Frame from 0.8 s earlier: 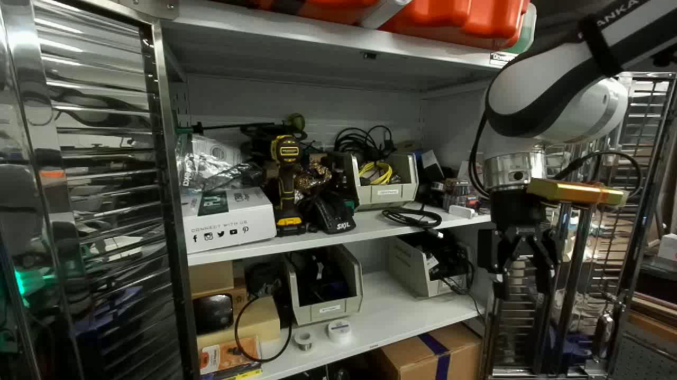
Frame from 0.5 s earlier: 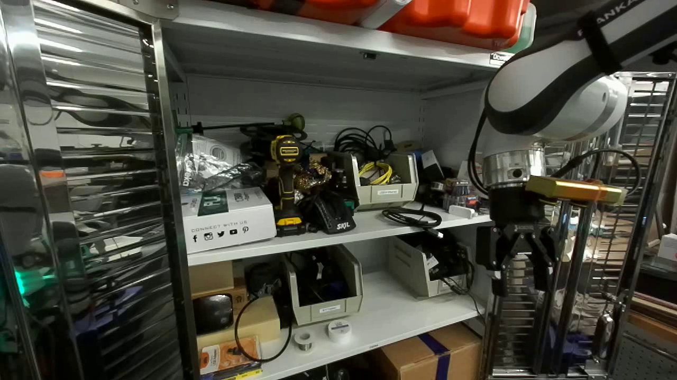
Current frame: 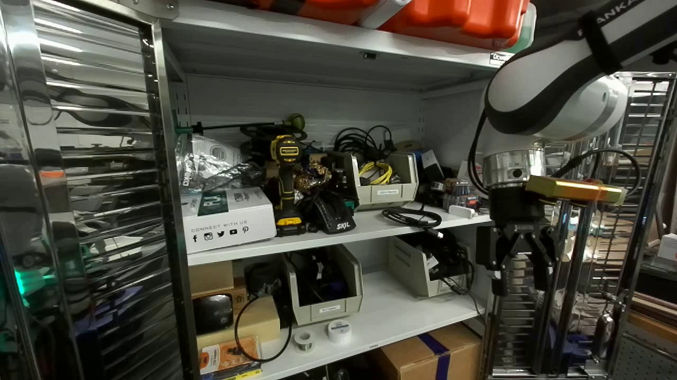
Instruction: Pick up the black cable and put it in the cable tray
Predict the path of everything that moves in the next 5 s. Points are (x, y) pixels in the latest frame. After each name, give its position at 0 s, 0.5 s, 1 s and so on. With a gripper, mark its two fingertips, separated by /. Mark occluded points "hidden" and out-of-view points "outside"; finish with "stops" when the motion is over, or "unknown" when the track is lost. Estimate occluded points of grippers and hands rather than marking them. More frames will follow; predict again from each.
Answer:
coiled black cable: (413, 217) (413, 217) (413, 217) (413, 217) (413, 217) (413, 217) (415, 218) (419, 218) (429, 216) (426, 200) (409, 181)
gripper: (542, 290)/(502, 295) (530, 287)/(491, 292) (485, 248)/(462, 257) (438, 220)/(429, 231) (416, 217)/(416, 228) (411, 224)/(413, 232) (411, 225)/(412, 228) (417, 225)/(418, 228) (434, 227)/(435, 230) (426, 206)/(425, 209) (403, 184)/(400, 187)

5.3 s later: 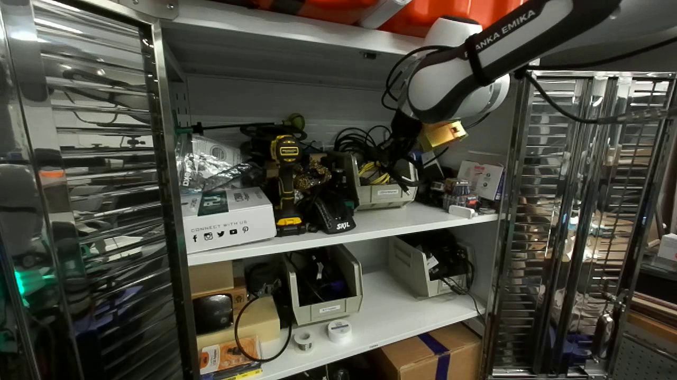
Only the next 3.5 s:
coiled black cable: (396, 172) (381, 167) stops
gripper: (389, 169)/(384, 171) (368, 161)/(363, 161) (363, 156)/(357, 156) (365, 157)/(359, 158) (377, 152)/(357, 158) (387, 164)/(362, 172) (412, 186)/(387, 197) (478, 196)/(452, 208)

